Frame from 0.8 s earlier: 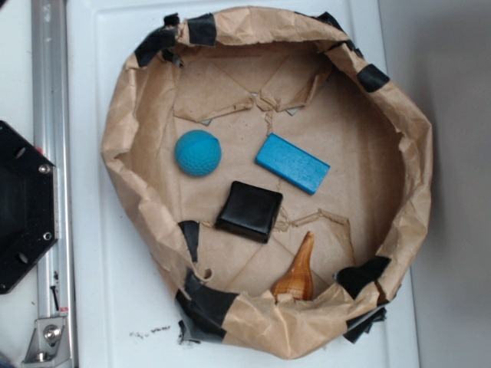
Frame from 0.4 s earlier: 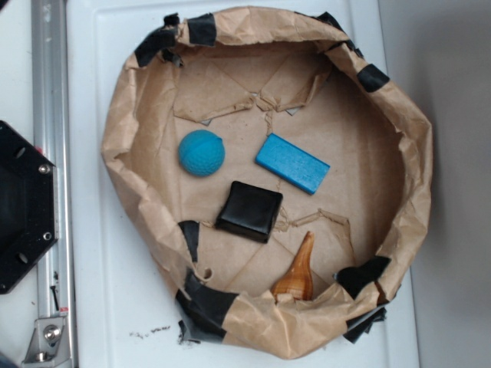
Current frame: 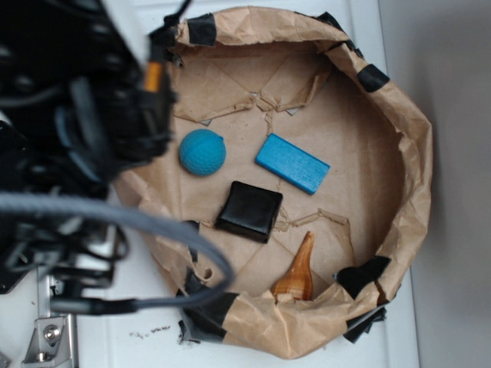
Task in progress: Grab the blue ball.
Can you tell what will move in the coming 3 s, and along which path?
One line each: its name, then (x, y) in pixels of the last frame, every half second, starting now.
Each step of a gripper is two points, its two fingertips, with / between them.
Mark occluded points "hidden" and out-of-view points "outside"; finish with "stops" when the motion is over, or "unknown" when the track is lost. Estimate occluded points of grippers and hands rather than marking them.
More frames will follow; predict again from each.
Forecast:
blue ball: (203, 153) hidden hidden hidden (199, 150) hidden (265, 134)
black square box: (249, 212) (249, 212) (249, 212) (253, 203) (255, 198) stops
black robot gripper: (123, 193)/(130, 98) (188, 189)/(196, 103) (206, 192)/(213, 109) (209, 180)/(214, 118) (205, 170)/(209, 129) (217, 165)/(221, 119) (269, 161)/(273, 107)

